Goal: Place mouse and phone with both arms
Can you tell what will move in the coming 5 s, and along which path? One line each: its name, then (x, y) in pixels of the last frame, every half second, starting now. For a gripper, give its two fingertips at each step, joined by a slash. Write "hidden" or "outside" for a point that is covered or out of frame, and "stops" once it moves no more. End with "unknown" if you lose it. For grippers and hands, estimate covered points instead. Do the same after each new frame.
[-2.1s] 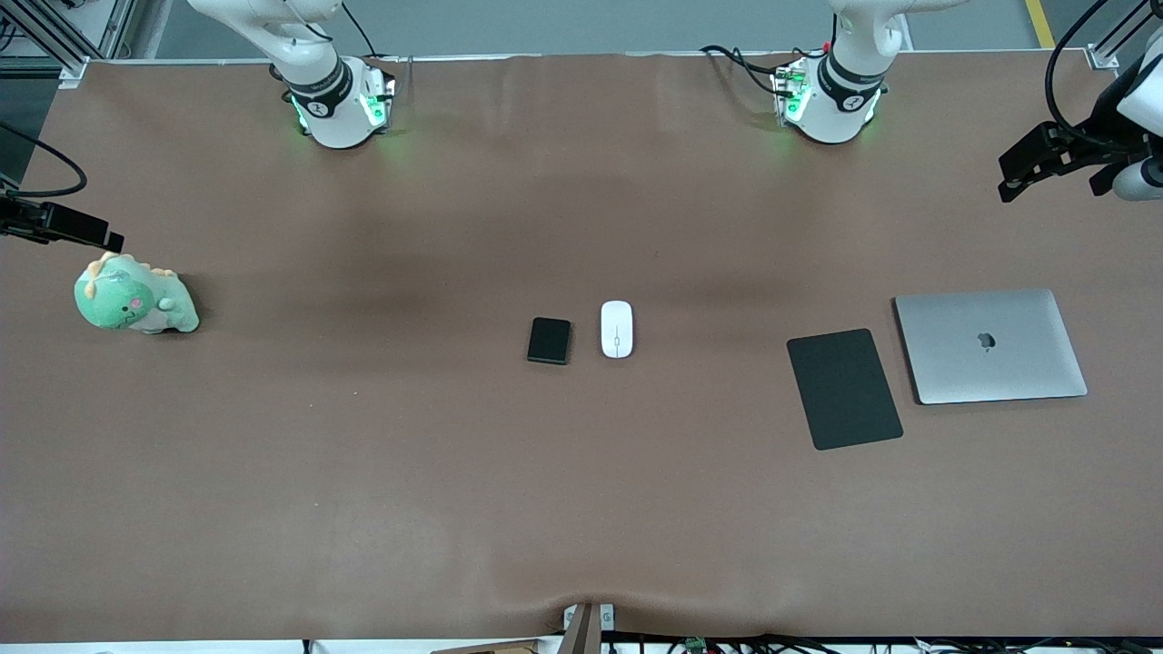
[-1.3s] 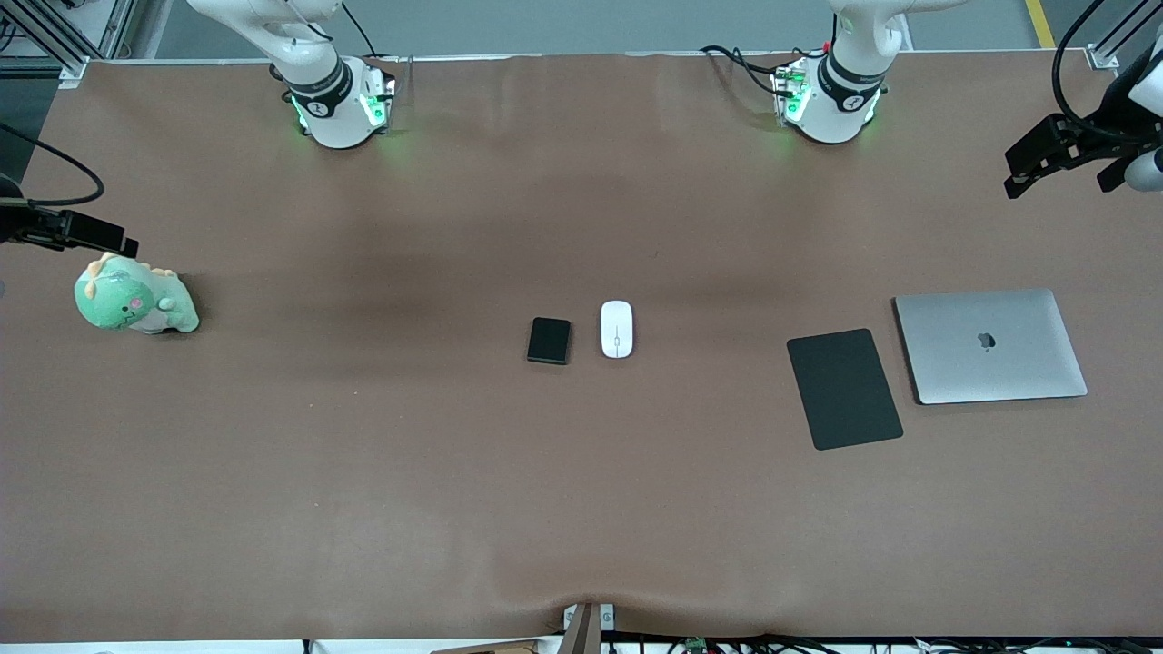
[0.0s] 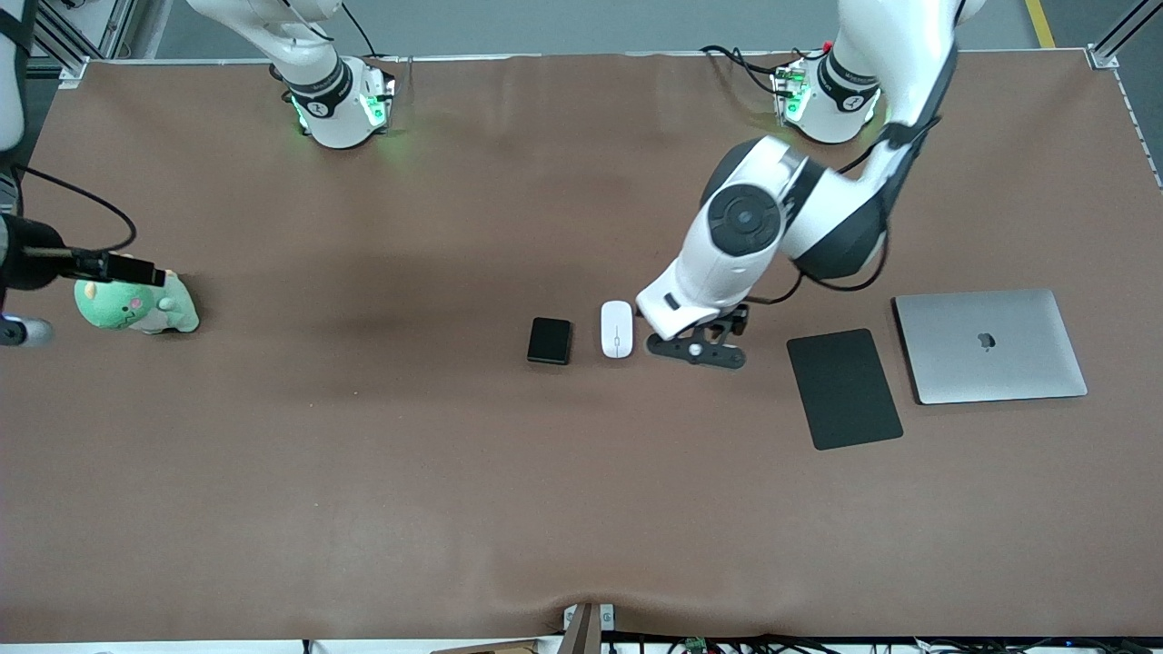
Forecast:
white computer mouse: (616, 329) hidden hidden hidden hidden hidden hidden hidden hidden (839, 403) (842, 401)
robot's left gripper: (653, 323)/(709, 333) (610, 336)/(659, 344) (601, 331)/(648, 335) (598, 326)/(641, 328) (604, 329)/(633, 329) (662, 361)/(695, 362) (756, 401)/(789, 398) (822, 419)/(854, 413) (822, 411)/(853, 407) (821, 405)/(852, 401) (826, 402)/(857, 397)
robot's right gripper: (100, 273)/(163, 279) (129, 295)/(190, 299) (187, 322)/(246, 323) (233, 342)/(288, 344) (299, 346)/(354, 352) (379, 351)/(432, 357) (460, 346)/(511, 352) (489, 338)/(538, 343) (521, 333)/(568, 338) (527, 335)/(572, 340) (530, 339)/(567, 343)

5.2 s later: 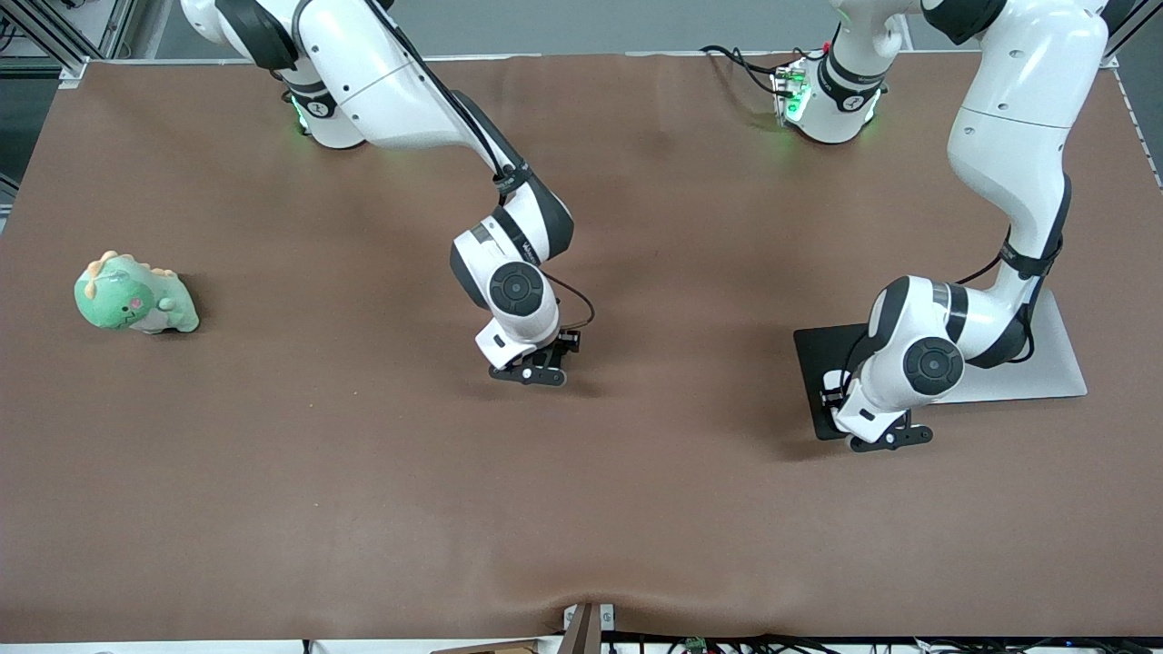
small black phone: hidden (503, 367) (431, 375) (373, 360) (315, 344) (273, 327) (266, 317) stops
robot's left gripper: (824, 404)/(864, 397) (860, 432)/(915, 421) (902, 394)/(963, 378) (966, 314)/(1040, 293) (973, 261)/(1054, 249) (968, 235)/(1050, 231) (967, 219)/(1048, 216) (957, 209)/(1035, 208) (978, 190)/(1056, 188) (976, 190)/(1054, 188) (971, 198)/(1048, 196)
robot's right gripper: (526, 344)/(564, 348) (484, 361)/(523, 369) (408, 371)/(447, 381) (345, 361)/(384, 369) (297, 342)/(334, 348) (251, 326)/(287, 329) (251, 315)/(285, 317) (254, 312)/(288, 314) (230, 332)/(274, 334) (203, 386)/(254, 384) (141, 414)/(201, 408)

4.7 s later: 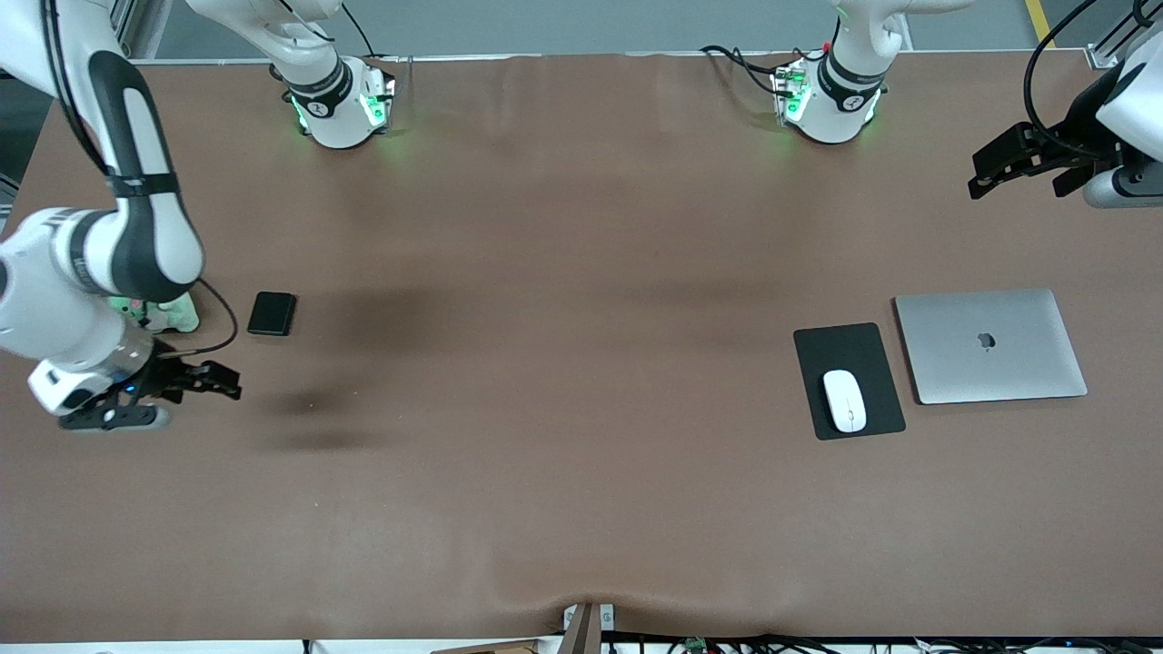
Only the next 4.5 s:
robot's left gripper: (974, 192)/(1052, 190) (969, 200)/(1045, 198) (966, 202)/(1043, 200) (962, 201)/(1039, 200) (955, 207)/(1031, 206) (935, 211)/(1011, 212) (940, 211)/(1015, 211) (964, 212)/(1045, 209) (977, 221)/(1059, 217) (984, 253)/(1063, 247)
robot's right gripper: (183, 398)/(237, 394) (103, 411)/(169, 404) (50, 357)/(124, 348) (4, 254)/(83, 246) (14, 205)/(88, 199) (20, 200)/(94, 197) stops

